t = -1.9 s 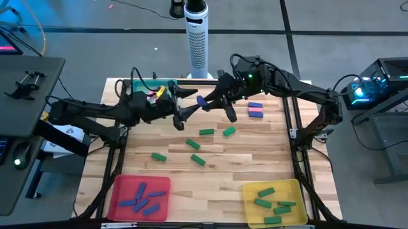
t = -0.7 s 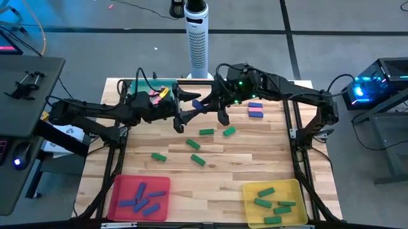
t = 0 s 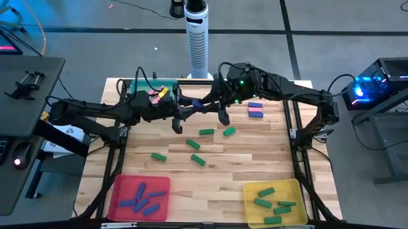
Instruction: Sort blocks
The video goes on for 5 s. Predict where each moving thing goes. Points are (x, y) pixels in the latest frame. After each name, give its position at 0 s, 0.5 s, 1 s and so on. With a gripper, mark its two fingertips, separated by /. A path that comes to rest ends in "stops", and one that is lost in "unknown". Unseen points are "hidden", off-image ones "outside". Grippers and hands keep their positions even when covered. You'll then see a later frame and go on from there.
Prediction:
blue block: (198, 106) (199, 106) (189, 110) hidden hidden (147, 190) stops
blue block: (256, 114) (256, 114) (256, 114) (256, 114) (256, 114) (256, 114) (256, 114) (247, 122) (239, 128) (237, 129) (234, 130)
robot's left gripper: (202, 102)/(202, 107) (202, 104)/(203, 107) (194, 107)/(194, 111) (152, 170)/(152, 173) (138, 191)/(138, 195) (135, 198)/(137, 205) (169, 172)/(169, 174) (183, 145)/(182, 148) (185, 135)/(185, 139) (186, 120)/(187, 125) (186, 120)/(187, 126)
robot's right gripper: (199, 108)/(199, 104) (201, 109)/(201, 103) (219, 90)/(219, 80) (217, 93)/(218, 83) (230, 111)/(229, 102) (248, 116)/(252, 109) (254, 117)/(259, 113) (246, 132)/(249, 128) (244, 134)/(245, 130) (238, 133)/(239, 131) (236, 137)/(238, 129)

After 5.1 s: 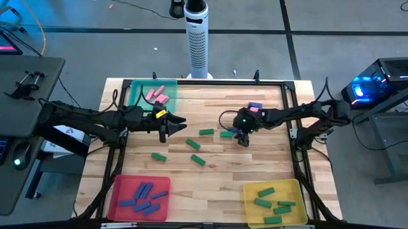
blue block: (234, 130) (231, 132) (232, 132) (232, 131) (229, 117) (224, 105) (218, 97) (217, 97) (217, 97) (210, 109) (204, 120)
robot's left gripper: (186, 121)/(187, 126) (186, 121)/(187, 126) (186, 121)/(187, 126) (186, 121)/(187, 126) (186, 120)/(187, 125) (193, 97)/(195, 104) (216, 89)/(217, 101) (224, 90)/(224, 103) (224, 93)/(223, 103) (224, 98)/(223, 102) (194, 133)/(194, 137)
robot's right gripper: (236, 138)/(237, 130) (232, 138)/(233, 131) (233, 131)/(234, 123) (236, 137)/(237, 130) (236, 129)/(237, 127) (227, 99)/(227, 97) (221, 99)/(220, 97) (220, 102)/(220, 99) (220, 102)/(220, 100) (220, 104)/(220, 101) (236, 110)/(239, 103)

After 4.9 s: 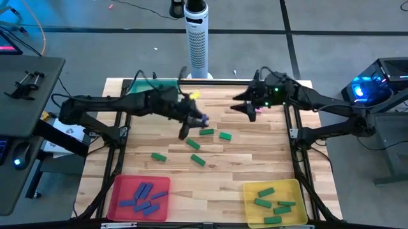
blue block: (204, 120) hidden hidden hidden (142, 212) stops
green block: (225, 136) (225, 136) (225, 136) (225, 136) (228, 138) (240, 147) (251, 164) (262, 182) (272, 200) stops
robot's left gripper: (209, 120)/(209, 124) (154, 169)/(153, 173) (142, 205)/(141, 210) (139, 203)/(139, 214) (148, 190)/(150, 200) (180, 129)/(183, 140) (198, 117)/(200, 127) (201, 121)/(203, 131) (203, 120)/(205, 130) stops
robot's right gripper: (231, 105)/(232, 98) (234, 112)/(237, 106) (232, 129)/(231, 121) (224, 140)/(225, 131) (225, 140)/(226, 136) (237, 146)/(238, 144) (262, 194)/(261, 191) (269, 210)/(268, 201) (263, 177)/(263, 169) (254, 115)/(258, 110) (255, 112)/(255, 112)

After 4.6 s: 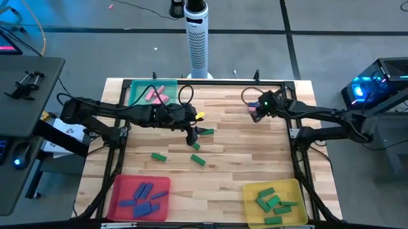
pink block: (255, 109) hidden hidden (247, 111) (231, 128) (231, 128) (230, 128) (229, 128) hidden hidden (216, 118)
robot's left gripper: (203, 120)/(207, 130) (203, 121)/(207, 130) (203, 121)/(206, 130) (202, 122)/(206, 131) (202, 122)/(206, 131) (202, 123)/(205, 132) (203, 122)/(206, 131) (204, 114)/(207, 123) (193, 105)/(196, 115) (185, 105)/(187, 116) (183, 109)/(185, 119)
robot's right gripper: (256, 109)/(260, 106) (253, 116)/(253, 116) (249, 112)/(249, 112) (250, 113)/(250, 113) (227, 114)/(228, 112) (238, 135)/(239, 127) (237, 135)/(237, 134) (233, 132)/(234, 132) (222, 129)/(226, 121) (225, 125)/(233, 122) (227, 127)/(229, 127)

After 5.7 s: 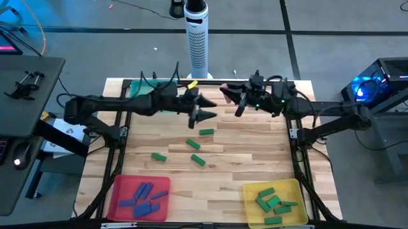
blue block: hidden hidden hidden (255, 105) (255, 105) (255, 105) (257, 104) (251, 107) (249, 107) (249, 109) (247, 111)
pink block: (226, 93) (221, 97) (221, 99) (193, 83) (173, 89) (154, 96) stops
green block: (273, 202) (273, 202) (273, 202) (273, 202) (273, 202) (273, 202) (273, 202) (272, 203) (272, 203) (270, 203) (266, 206)
green block: (266, 192) (266, 192) (266, 192) (266, 192) (266, 192) (266, 192) (266, 192) (264, 194) (263, 194) (262, 195) (255, 201)
green block: (263, 205) (263, 205) (263, 205) (263, 205) (263, 205) (263, 205) (263, 205) (261, 207) (261, 207) (261, 208) (258, 214)
green block: (288, 204) (288, 204) (288, 204) (288, 204) (288, 204) (288, 204) (288, 204) (287, 204) (287, 204) (286, 202) (279, 200)
robot's left gripper: (216, 107)/(216, 115) (228, 100)/(227, 107) (227, 104)/(226, 106) (198, 88)/(199, 89) (163, 100)/(165, 101) (155, 97)/(160, 98) (157, 87)/(163, 88) (160, 81)/(165, 83) stops
robot's right gripper: (222, 87)/(223, 85) (217, 92)/(217, 90) (216, 95)/(217, 91) (231, 85)/(236, 79) (247, 90)/(253, 84) (251, 106)/(254, 99) (256, 105)/(257, 102) (249, 108)/(250, 108) (244, 105)/(246, 101) (247, 113)/(251, 105) (245, 112)/(247, 110)

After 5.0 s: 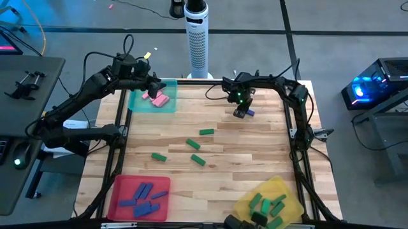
blue block: (247, 111) (243, 105) (215, 91) (200, 94) (199, 100) (199, 103) (198, 104) (187, 104) (178, 115) (168, 126) (160, 148)
green block: (266, 206) (267, 205) (267, 204) (267, 204) (267, 204) (267, 204) (267, 204) (267, 204) (268, 203) (269, 203) (271, 198)
yellow tray: (268, 205) (270, 204) (270, 204) (270, 204) (270, 204) (270, 204) (270, 204) (270, 204) (272, 203) (273, 203) (275, 200)
green block: (255, 201) (256, 199) (256, 199) (256, 199) (256, 199) (256, 199) (256, 199) (256, 199) (257, 197) (259, 196) (263, 188)
green block: (258, 214) (259, 213) (259, 213) (259, 213) (259, 213) (259, 213) (259, 213) (259, 213) (259, 211) (259, 210) (261, 202)
green block: (279, 200) (280, 198) (280, 198) (280, 198) (280, 198) (280, 198) (280, 198) (280, 198) (281, 198) (282, 198) (287, 197)
robot's left gripper: (161, 81)/(166, 85) (161, 81)/(166, 85) (171, 88)/(173, 94) (199, 95)/(197, 104) (203, 104)/(198, 111) (201, 106)/(198, 110) (199, 107)/(198, 109) (188, 106)/(187, 108) (182, 107)/(182, 109) (171, 119)/(171, 121) (157, 146)/(157, 148)
robot's right gripper: (245, 112)/(247, 110) (243, 106)/(244, 105) (215, 89)/(216, 87) (198, 94)/(199, 92) (199, 100)/(200, 98) (200, 101)/(201, 100) (199, 103)/(202, 99) (215, 114)/(216, 106) (253, 192)/(249, 183) (253, 193)/(251, 189) (268, 182)/(268, 182)

